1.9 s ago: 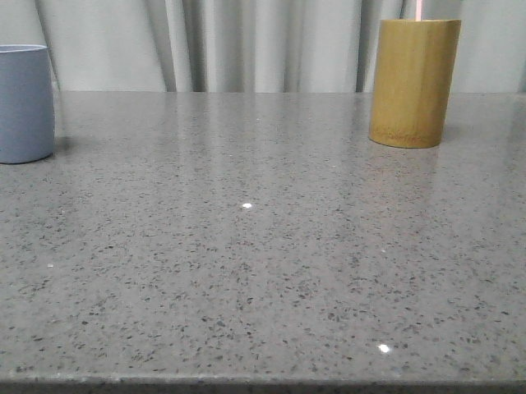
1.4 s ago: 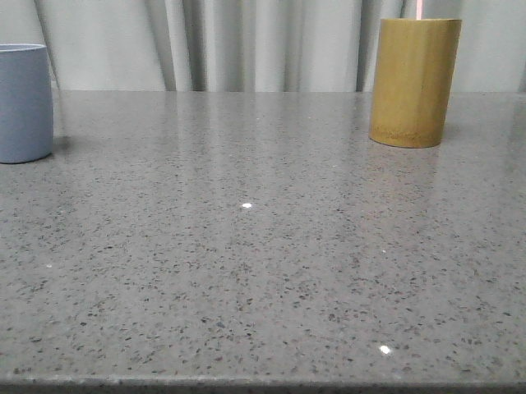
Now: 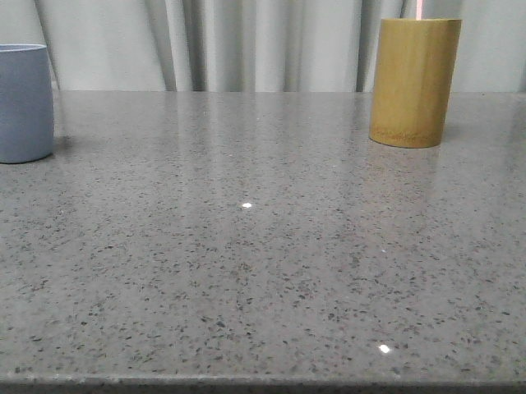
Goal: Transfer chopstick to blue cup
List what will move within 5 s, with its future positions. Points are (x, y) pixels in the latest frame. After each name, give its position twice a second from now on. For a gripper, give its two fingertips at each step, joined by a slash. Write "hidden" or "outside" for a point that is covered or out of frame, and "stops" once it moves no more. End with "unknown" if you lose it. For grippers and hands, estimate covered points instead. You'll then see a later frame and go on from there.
blue cup: (21, 104) (21, 104) (21, 104) (27, 99) (35, 91) (74, 81) (208, 74) (239, 93) stops
left gripper: outside outside outside outside outside (33, 56)/(45, 50) (168, 54)/(184, 47) (197, 73)/(217, 65) outside outside outside

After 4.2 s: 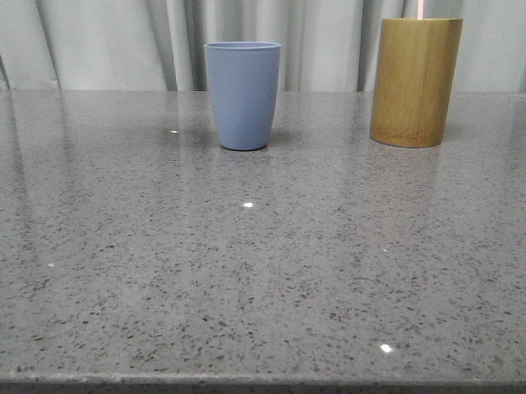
pink chopstick: (418, 33) (418, 33) (418, 33) (418, 33) (418, 33) (418, 33) (418, 33) (420, 32) (425, 27) (427, 9) hidden

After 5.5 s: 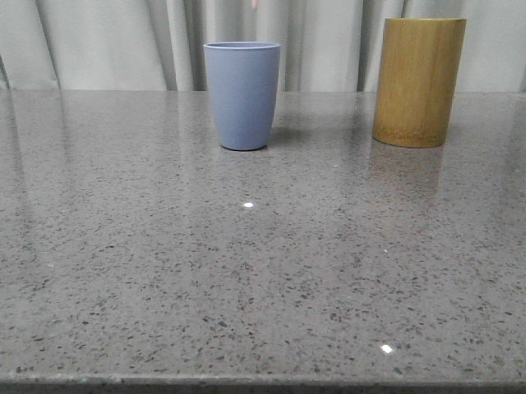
pink chopstick: (255, 3) (242, 19) (231, 32) (227, 34) stops

